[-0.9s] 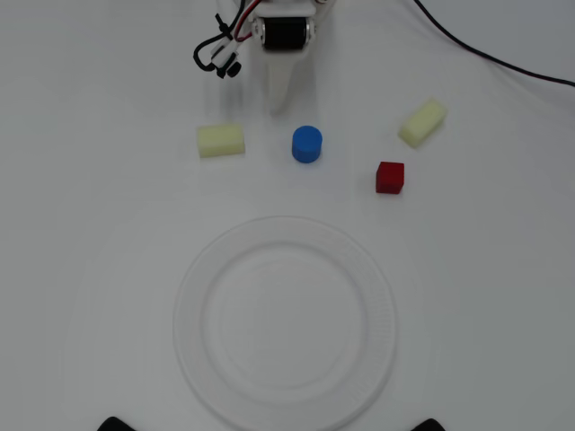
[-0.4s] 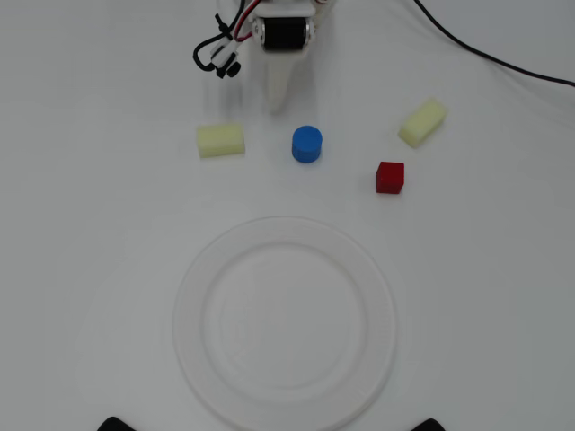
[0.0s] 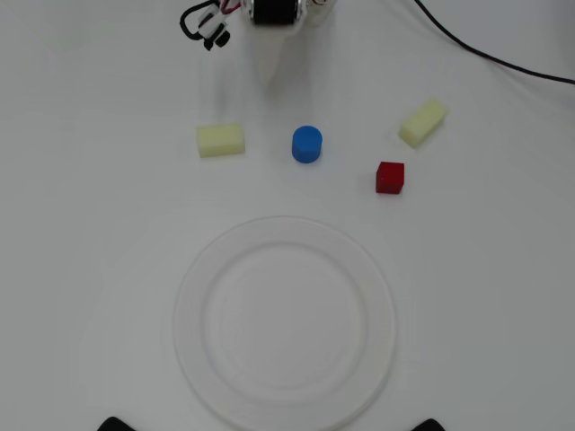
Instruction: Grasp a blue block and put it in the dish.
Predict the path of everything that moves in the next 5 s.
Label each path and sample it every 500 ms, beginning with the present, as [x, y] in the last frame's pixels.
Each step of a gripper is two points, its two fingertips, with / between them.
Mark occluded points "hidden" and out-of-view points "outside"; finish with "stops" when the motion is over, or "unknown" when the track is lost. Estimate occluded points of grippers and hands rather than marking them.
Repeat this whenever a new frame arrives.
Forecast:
blue cylindrical block: [306, 144] [306, 144] [306, 144] [297, 172] [288, 201] [279, 242] [269, 271] [257, 284] [252, 285] stops
gripper: [271, 64]/[271, 64] [306, 78]/[318, 112] [304, 109]/[322, 165] [302, 119]/[306, 133] [294, 158]/[298, 166] [280, 238]/[284, 246] [277, 269]/[280, 278] [258, 264]/[260, 279] [259, 233]/[258, 281] [268, 150]/[269, 189] [272, 104]/[275, 136]

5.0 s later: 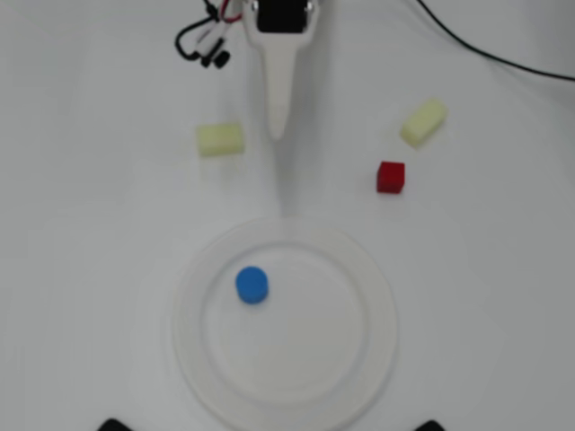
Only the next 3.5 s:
gripper: [272, 104]/[275, 136] [273, 98]/[278, 125] [284, 97]/[287, 110] [284, 91]/[284, 91] stops

